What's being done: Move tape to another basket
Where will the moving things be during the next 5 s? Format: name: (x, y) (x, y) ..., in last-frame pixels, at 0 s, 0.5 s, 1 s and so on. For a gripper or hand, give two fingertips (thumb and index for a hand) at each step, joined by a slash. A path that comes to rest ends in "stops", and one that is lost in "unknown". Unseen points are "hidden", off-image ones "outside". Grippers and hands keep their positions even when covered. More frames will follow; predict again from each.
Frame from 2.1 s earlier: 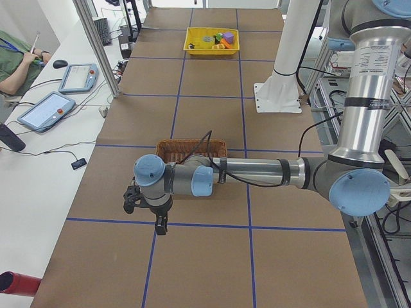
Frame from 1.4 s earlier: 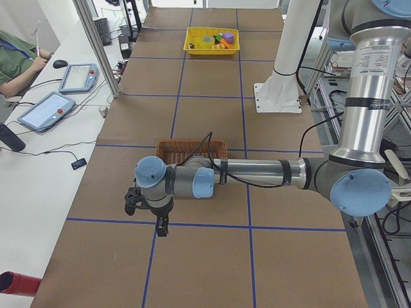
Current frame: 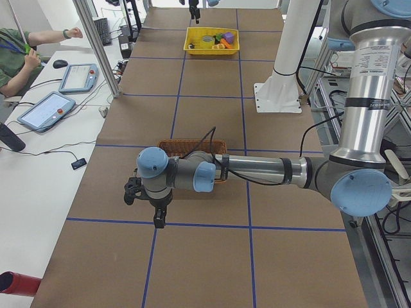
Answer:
yellow tape roll: (207, 42) (207, 42) (207, 42) (203, 40) (199, 38) (194, 37) (189, 38) (184, 42) (189, 42) (198, 40) (211, 42)
reacher stick with green handle: (19, 27) (30, 28) (41, 29) (44, 30) (45, 30) (46, 30) (45, 30) stops
left gripper: (159, 228)/(159, 225) (158, 228)/(159, 225) (158, 228)/(159, 225) (155, 223)/(156, 220) (151, 217)/(152, 214) (147, 211)/(148, 208) (144, 191)/(145, 188) (142, 161)/(143, 158) (153, 134)/(156, 132) (170, 108)/(173, 106) (185, 85)/(189, 84)
right gripper: (193, 22)/(198, 24) (196, 27)/(201, 29) (199, 33)/(204, 35) (197, 34)/(202, 35) (194, 33)/(198, 33) (191, 31)/(194, 32) (188, 33)/(190, 33) (184, 36)/(186, 36) (191, 36)/(193, 36) (201, 33)/(203, 32) (212, 34)/(214, 32)
hand on the left: (31, 50)/(36, 53) (35, 54)/(40, 57) (39, 58)/(43, 60) (40, 59)/(45, 61) stops
hand on the right: (79, 35)/(82, 35) (80, 41)/(84, 41) (81, 47)/(86, 47) stops

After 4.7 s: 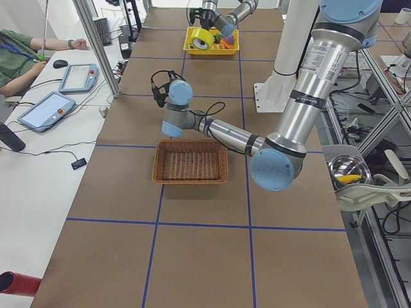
yellow tape roll: (202, 39) (216, 43) (219, 44) (221, 45) (223, 46) (224, 48) (224, 50) (211, 60) (193, 73) (175, 85) (172, 104)
left gripper: (177, 99)/(180, 98) (190, 77)/(194, 77) (199, 69)/(203, 68) (207, 62)/(212, 61) (214, 55)/(220, 55) (217, 54)/(221, 54) (218, 54)/(220, 54) (205, 62)/(208, 62) (189, 73)/(191, 72) (172, 83)/(175, 82) (170, 101)/(172, 99)
right gripper: (204, 31)/(206, 30) (217, 36)/(217, 33) (220, 37)/(220, 34) (221, 38)/(222, 35) (222, 38)/(223, 35) (223, 39)/(224, 36) (224, 41)/(225, 36) (212, 35)/(213, 32) (196, 28)/(198, 26) (180, 21)/(183, 20) (176, 16)/(179, 16)
hand on the left: (42, 62)/(47, 62) (42, 62)/(47, 62) (42, 62)/(47, 62) (42, 62)/(47, 62) (42, 62)/(47, 62) (41, 61)/(46, 62) (41, 61)/(46, 63) (39, 60)/(44, 62) (38, 58)/(43, 61) (36, 56)/(42, 61) (36, 55)/(41, 60)

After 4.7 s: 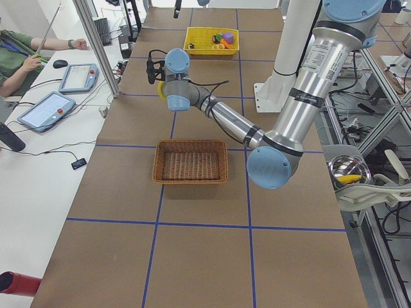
yellow tape roll: (169, 90) (173, 112) (178, 134) (182, 156) (184, 160) (185, 161) (185, 161) hidden hidden hidden hidden
left gripper: (166, 87)/(169, 85) (172, 109)/(174, 107) (177, 131)/(178, 129) (182, 153)/(183, 150) (180, 159)/(182, 155) (175, 167)/(177, 163) (161, 196)/(162, 193) (167, 205)/(168, 202) (173, 215)/(174, 212) (179, 224)/(179, 221) (183, 229)/(183, 226)
right gripper: (175, 18)/(177, 18) (177, 15)/(179, 15) (179, 13)/(181, 13) (181, 10)/(183, 10) (184, 10)/(186, 10) (187, 9)/(189, 9) (194, 6)/(196, 6) (197, 6)/(199, 6) (200, 7)/(202, 7) stops

